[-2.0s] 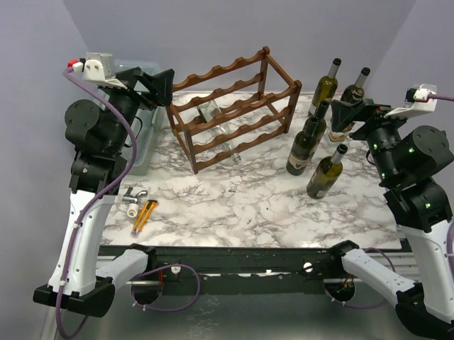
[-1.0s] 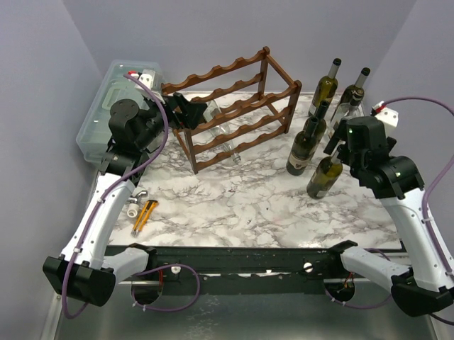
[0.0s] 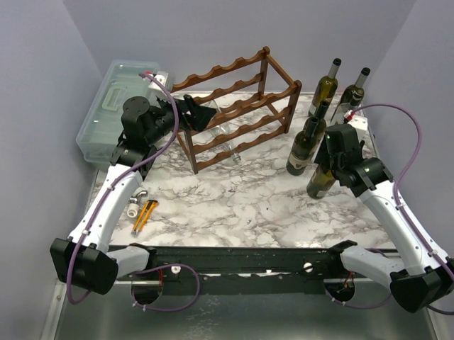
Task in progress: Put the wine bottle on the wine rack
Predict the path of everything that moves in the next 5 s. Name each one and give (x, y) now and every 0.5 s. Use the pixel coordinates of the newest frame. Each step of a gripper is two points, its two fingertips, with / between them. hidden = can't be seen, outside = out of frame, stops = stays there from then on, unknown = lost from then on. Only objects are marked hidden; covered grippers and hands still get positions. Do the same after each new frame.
green wine bottle with brown label: (326, 174) (294, 178) (257, 179) (254, 156) (257, 152) (258, 152) (249, 171) (245, 181) (243, 187) stops
robot's left gripper: (195, 103)/(215, 109) (219, 112)/(236, 123) (248, 136)/(262, 155) (250, 143)/(265, 167) (240, 142)/(257, 165) (242, 145)/(255, 165) (233, 160)/(239, 181) (237, 168)/(237, 190) (238, 174)/(236, 196) (239, 177)/(236, 199) (240, 170)/(238, 198)
robot's right gripper: (324, 154)/(341, 159) (305, 160)/(312, 161) (279, 150)/(283, 152) (280, 138)/(284, 141) (280, 136)/(283, 139) (279, 138)/(283, 141) (287, 146)/(305, 145) (274, 185)/(288, 182) (264, 209)/(275, 204) (261, 214)/(272, 209) (265, 210)/(269, 209)

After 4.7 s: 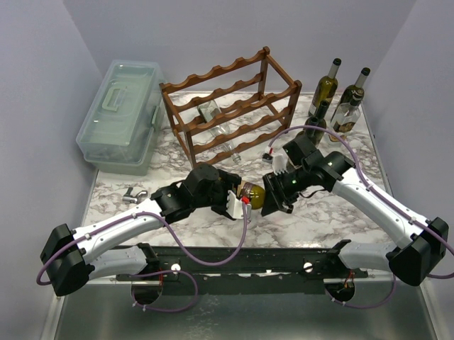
green wine bottle with brown label: (243, 189) (247, 186) (245, 183) (235, 179) (227, 175) (221, 168) (213, 158) (206, 148) stops
robot's left gripper: (239, 178)/(236, 199) (240, 165)/(241, 193) (199, 114)/(224, 134) (168, 109)/(199, 116) stops
robot's right gripper: (262, 213)/(269, 210) (267, 209)/(272, 207) (264, 214)/(269, 212) (247, 207)/(252, 206) (241, 202)/(246, 201) (234, 195)/(239, 195) (223, 187)/(228, 186) (212, 175)/(217, 174) (208, 172)/(220, 171) (218, 178)/(226, 176) (219, 180)/(224, 179)

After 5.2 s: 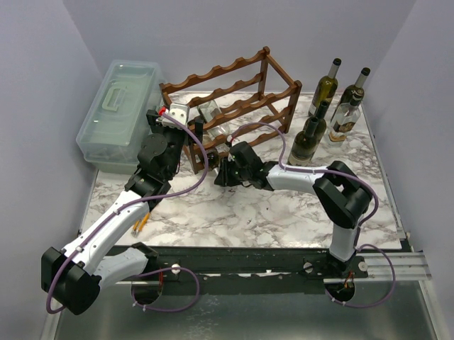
green wine bottle with brown label: (205, 146) (202, 140) (200, 138) (199, 137) (198, 136) (198, 136) (198, 136) (198, 136) (196, 132) stops
robot's left gripper: (168, 109)/(198, 116) (169, 109)/(199, 116) (169, 109)/(199, 116) (170, 109)/(200, 116) (170, 110)/(200, 116) (154, 110)/(180, 105) (168, 116)/(183, 112) (175, 113)/(182, 111) (175, 114)/(179, 112) (175, 114)/(183, 112) (175, 116)/(191, 113)
robot's right gripper: (218, 181)/(223, 180) (213, 173)/(218, 172) (212, 173)/(217, 172) (210, 172)/(215, 171) (210, 172)/(216, 170) (210, 174)/(221, 172) (212, 172)/(218, 171) (212, 172)/(217, 171) (210, 166)/(215, 165) (210, 167)/(220, 165) (233, 142)/(244, 139)

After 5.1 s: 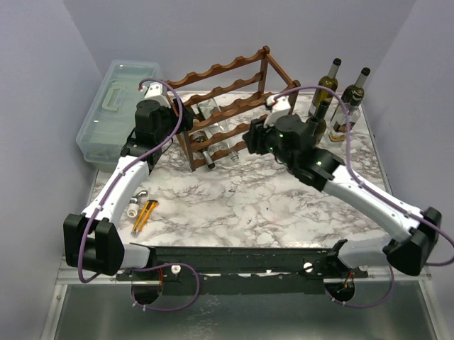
dark wine bottle with white label: (302, 149) (302, 149) (302, 149) (298, 150) (276, 165) (259, 169) (258, 156) (257, 155) (250, 165) (244, 189) (242, 192)
robot's left gripper: (175, 117)/(193, 114) (175, 117)/(193, 115) (175, 116)/(193, 114) (163, 111)/(188, 108) (184, 107)/(208, 113) (242, 140)/(257, 165) (252, 147)/(265, 174) (245, 146)/(257, 165) (235, 149)/(246, 169) (237, 174)/(236, 195) (238, 176)/(236, 197)
robot's right gripper: (245, 135)/(257, 131) (314, 115)/(340, 120) (305, 123)/(324, 127) (306, 132)/(314, 133) (285, 142)/(291, 142) (275, 146)/(280, 147) (280, 138)/(284, 139) (278, 135)/(281, 137) (276, 140)/(291, 142) (272, 170)/(289, 166) (257, 203)/(269, 199)

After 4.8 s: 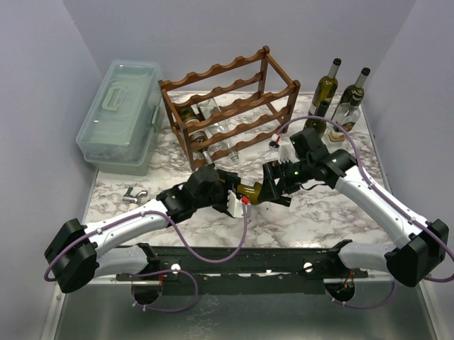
dark wine bottle with white label: (243, 191) (240, 195) (239, 196) (244, 189) (257, 176) (266, 167) (267, 163) (266, 161) (258, 157) (252, 150) (249, 141)
robot's left gripper: (238, 176)/(236, 196) (236, 182)/(232, 202) (237, 181)/(233, 201) (239, 180)/(235, 203) (233, 141)/(247, 170) (164, 112)/(194, 112) (165, 118)/(185, 114) (174, 117)/(182, 116) (176, 116)/(182, 115) stops
robot's right gripper: (259, 199)/(272, 195) (254, 211)/(263, 208) (254, 218)/(263, 214) (259, 218)/(263, 216) (272, 205)/(278, 204) (277, 197)/(284, 196) (277, 192)/(284, 191) (276, 192)/(283, 191) (266, 186)/(272, 185) (266, 180)/(272, 178) (257, 163)/(263, 161)

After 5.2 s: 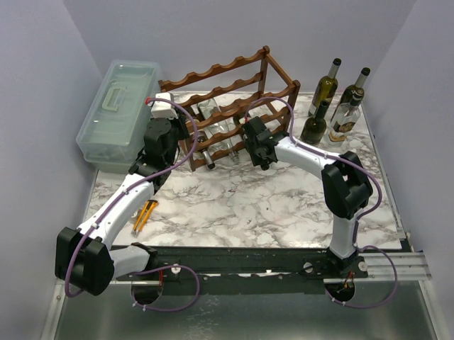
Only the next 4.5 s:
dark wine bottle with white label: (248, 138) (248, 137) (248, 137) (248, 133) (244, 126) (241, 122) stops
robot's right gripper: (258, 161)/(264, 159) (256, 162)/(272, 156) (267, 165)/(279, 161) (267, 166)/(273, 164) (263, 159)/(269, 157) (259, 154)/(264, 152) (256, 153)/(261, 151) (256, 153)/(264, 150) (258, 154)/(265, 152) (258, 159)/(262, 158)

